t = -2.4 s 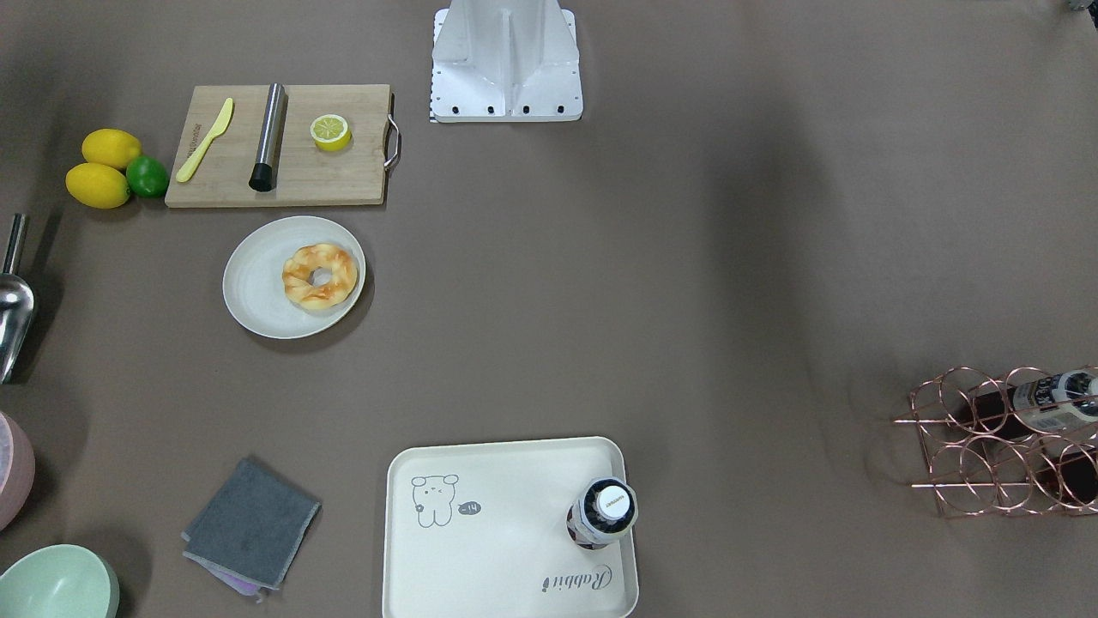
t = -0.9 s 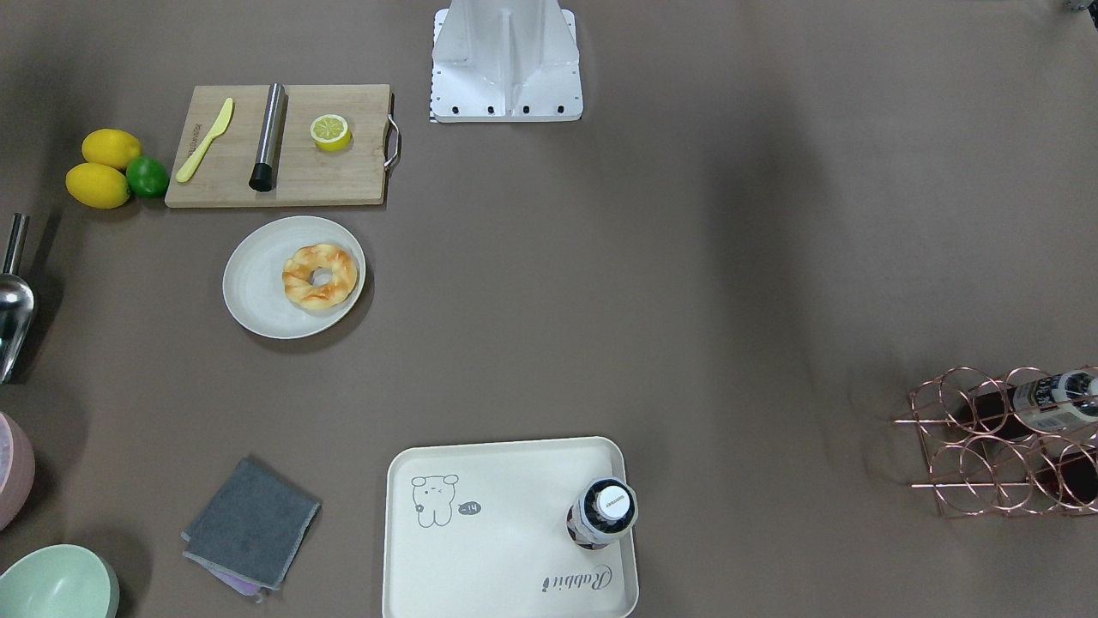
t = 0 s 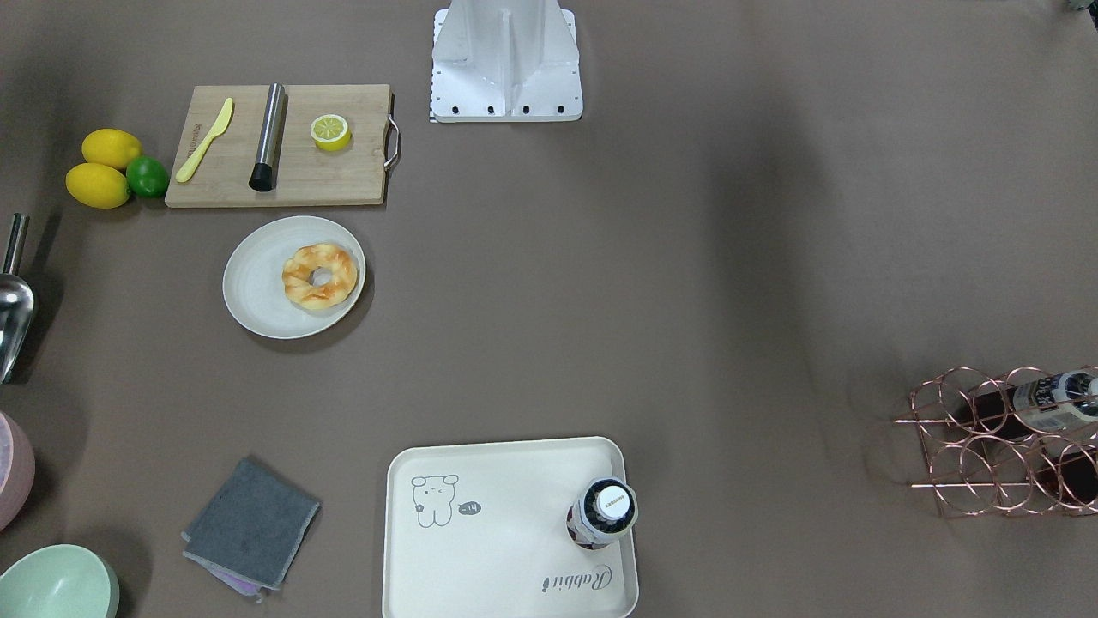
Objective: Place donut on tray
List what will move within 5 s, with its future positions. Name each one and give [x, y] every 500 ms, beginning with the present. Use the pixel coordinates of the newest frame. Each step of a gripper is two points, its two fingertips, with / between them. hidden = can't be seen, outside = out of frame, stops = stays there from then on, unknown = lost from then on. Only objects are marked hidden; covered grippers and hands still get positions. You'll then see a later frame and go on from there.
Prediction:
white round plate: [293, 276] [293, 276] [293, 276] [293, 276] [293, 276] [295, 276] [301, 276] [309, 275] [341, 254] [367, 273] [393, 347]
golden donut: [319, 276] [319, 276] [319, 276] [319, 276] [319, 276] [320, 276] [327, 276] [335, 275] [369, 252] [395, 273] [421, 345]
black robot gripper: outside outside outside [78, 189]/[71, 196] [179, 226]/[171, 234] [259, 258]/[251, 266] [258, 266]/[251, 273] [259, 273]/[253, 279] [278, 256]/[273, 263] [300, 275]/[295, 282] [330, 340]/[325, 346]

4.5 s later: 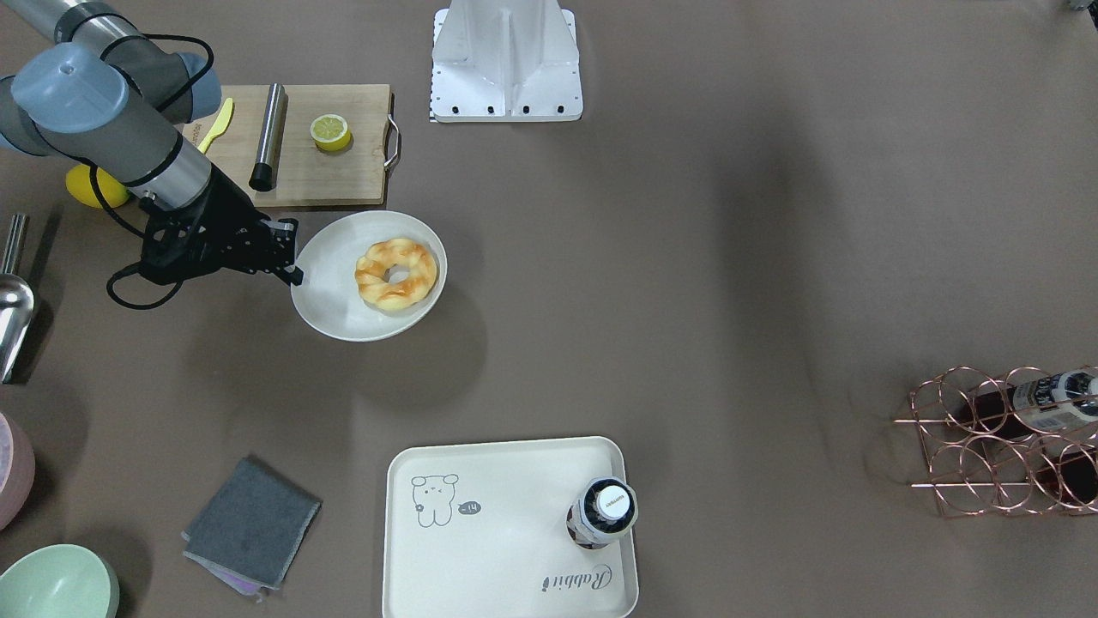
white round plate: [369, 275] [395, 352] [420, 429] [445, 502] [450, 511] [455, 519] [460, 527] stops
golden donut: [396, 275] [423, 350] [449, 426] [474, 497] [477, 506] [481, 515] stops
black robot gripper: [302, 276]/[297, 283] [332, 344]/[327, 351] [363, 412]/[358, 418] [392, 476]/[387, 481] [405, 487]/[399, 493] [418, 498]/[410, 504] [423, 504]/[415, 509] [381, 472]/[373, 478] [338, 439]/[331, 446] [238, 380]/[232, 387] [137, 324]/[132, 333]

